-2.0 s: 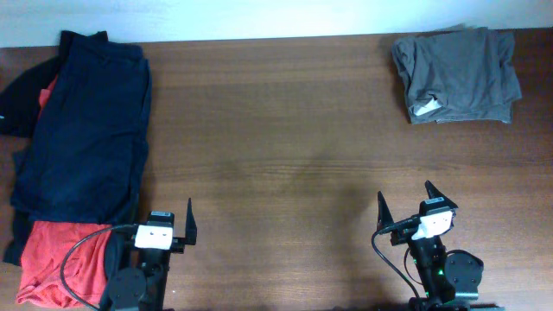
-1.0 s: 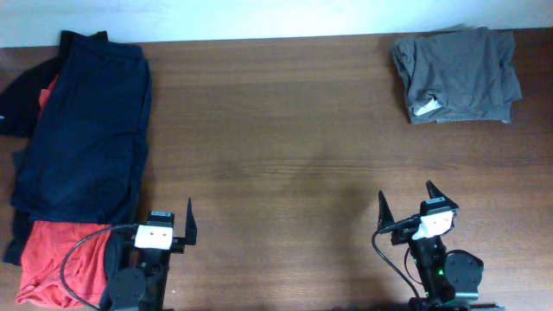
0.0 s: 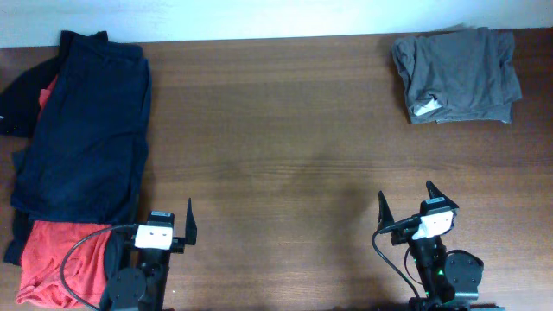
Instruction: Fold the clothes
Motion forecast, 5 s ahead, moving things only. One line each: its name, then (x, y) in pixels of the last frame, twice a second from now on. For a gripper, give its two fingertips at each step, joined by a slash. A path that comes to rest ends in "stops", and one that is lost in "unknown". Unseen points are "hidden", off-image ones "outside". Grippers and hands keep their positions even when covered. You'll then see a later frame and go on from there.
navy blue shorts: (87, 135) (87, 135) (87, 135) (87, 135) (87, 135) (87, 135) (87, 135) (87, 135) (87, 135) (93, 134) (122, 130)
robot's left gripper: (138, 196)/(186, 200) (137, 196)/(186, 199) (135, 195)/(185, 198) (124, 173)/(178, 179) (152, 125)/(198, 142) (163, 129)/(206, 146) (163, 123)/(205, 134) (109, 73)/(156, 70) (109, 81)/(144, 76) (133, 103)/(147, 102) (141, 106)/(141, 106)
robot's right gripper: (382, 192)/(427, 183) (382, 192)/(427, 183) (385, 189)/(432, 181) (390, 187)/(438, 179) (391, 184)/(438, 175) (382, 138)/(424, 136) (363, 136)/(397, 135) (365, 137)/(400, 135) (365, 141)/(401, 139) stops

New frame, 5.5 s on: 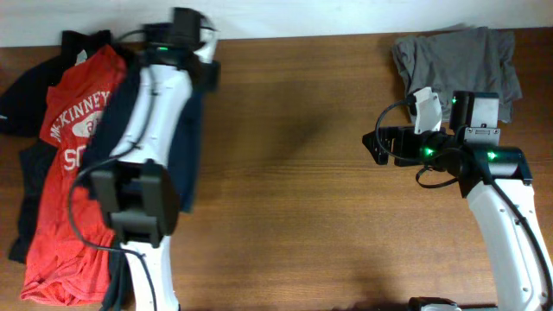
navy blue shorts: (151, 126) (240, 133) (240, 133) (240, 133) (243, 134) (246, 134) (265, 131) (270, 133) (271, 133) (271, 133) (267, 135)
robot's left gripper: (201, 74)/(201, 74) (254, 72)/(290, 89) (160, 96)/(200, 96) (185, 97)/(211, 101) (209, 95)/(209, 95) (305, 92)/(305, 92) (364, 121)/(393, 146) (265, 55)/(303, 68) (207, 53)/(247, 62) (200, 51)/(242, 60) (196, 47)/(238, 56)
robot's right gripper: (365, 139)/(400, 137) (366, 138)/(402, 135) (368, 137)/(404, 136) (364, 143)/(399, 144) (364, 137)/(400, 136) (395, 94)/(432, 99) (505, 54)/(545, 74) (471, 75)/(508, 91) (335, 104)/(360, 89) (327, 117)/(339, 111) (340, 134)/(340, 134)

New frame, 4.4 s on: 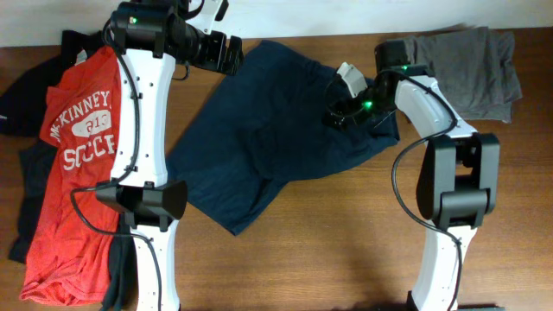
navy blue shorts: (271, 133) (268, 135) (264, 138) (262, 143) (271, 143) (271, 143) (271, 144) (272, 146) (272, 148) (282, 158) (289, 165)
robot's left gripper: (200, 51)/(242, 60) (196, 47)/(238, 56) (190, 46)/(232, 54) (187, 52)/(227, 60) (292, 102)/(318, 127) (306, 132)/(332, 157) (293, 160)/(293, 160) (289, 146)/(289, 146) (282, 230)/(282, 230) (284, 230)/(314, 241) (231, 109)/(267, 113)
robot's right gripper: (323, 121)/(343, 108) (339, 128)/(339, 128) (302, 193)/(308, 188) (306, 168)/(334, 148) (425, 98)/(465, 105) (429, 98)/(469, 106) (429, 97)/(469, 105) (427, 90)/(468, 98) (424, 86)/(463, 94) (414, 98)/(450, 107) (390, 108)/(417, 116)

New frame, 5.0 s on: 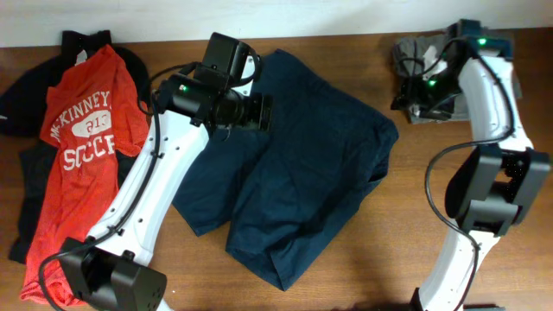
navy blue shorts: (289, 165) (288, 167) (302, 169) (338, 172) (346, 173) (336, 168) (293, 146) (274, 140) stops
robot's left gripper: (231, 109)/(267, 113) (213, 108)/(249, 111) (216, 114)/(250, 116) (216, 125)/(248, 127) (199, 132)/(224, 133) (215, 136)/(215, 136) (177, 47)/(179, 47) (176, 86)/(214, 82) (164, 122)/(211, 115) (173, 174)/(214, 159) (167, 190)/(190, 174)
robot's right gripper: (390, 108)/(417, 116) (384, 131)/(392, 134) (439, 134)/(439, 134) (428, 134)/(464, 154) (403, 133)/(440, 146) (403, 133)/(440, 146) (395, 128)/(431, 139) (383, 126)/(419, 134) (389, 130)/(427, 137) (393, 126)/(434, 132) (393, 126)/(434, 133)

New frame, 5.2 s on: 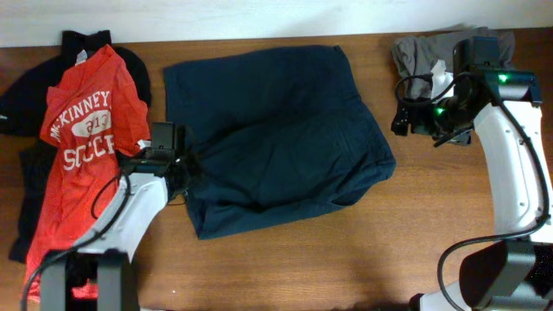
navy blue shorts: (274, 140) (267, 139) (260, 137) (257, 136) (257, 136) (257, 138) (256, 140) (255, 141) (255, 142) (255, 142) (279, 153)
robot's left gripper: (173, 184)/(194, 169) (178, 159)/(179, 157) (145, 164)/(178, 144) (152, 198)/(189, 187) (171, 197)/(193, 192) (190, 207)/(190, 207) (183, 233)/(190, 231) (204, 240)/(214, 236) (205, 227)/(205, 227) (203, 213)/(203, 213) (189, 181)/(189, 181)
robot's right gripper: (393, 128)/(434, 135) (393, 129)/(434, 136) (393, 130)/(434, 137) (392, 128)/(434, 135) (395, 128)/(437, 135) (396, 128)/(438, 135) (395, 133)/(438, 139) (388, 145)/(429, 154) (356, 177)/(384, 181) (349, 181)/(358, 182) (401, 173)/(402, 173)

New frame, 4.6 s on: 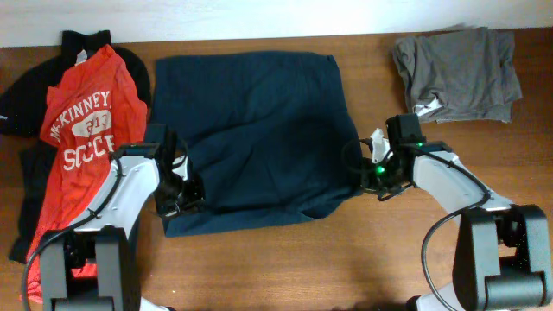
navy blue shorts: (254, 143) (288, 157) (306, 164) (305, 163) (298, 155) (289, 147) stops
robot's left gripper: (200, 210)/(200, 210) (193, 185)/(194, 184) (215, 154)/(216, 154) (217, 147)/(217, 147) (214, 94)/(214, 94) (182, 86)/(208, 87) (198, 106)/(227, 109) (192, 199)/(219, 196) (193, 211)/(215, 207) (201, 202)/(201, 202) (200, 185)/(200, 185)
robot's right gripper: (355, 184)/(355, 184) (401, 175)/(403, 176) (392, 173)/(411, 181) (392, 173)/(411, 181) (392, 176)/(411, 183) (391, 175)/(413, 183) (410, 177)/(440, 188) (417, 186)/(452, 198) (416, 184)/(451, 195) (415, 183)/(450, 194) (383, 206)/(411, 216)

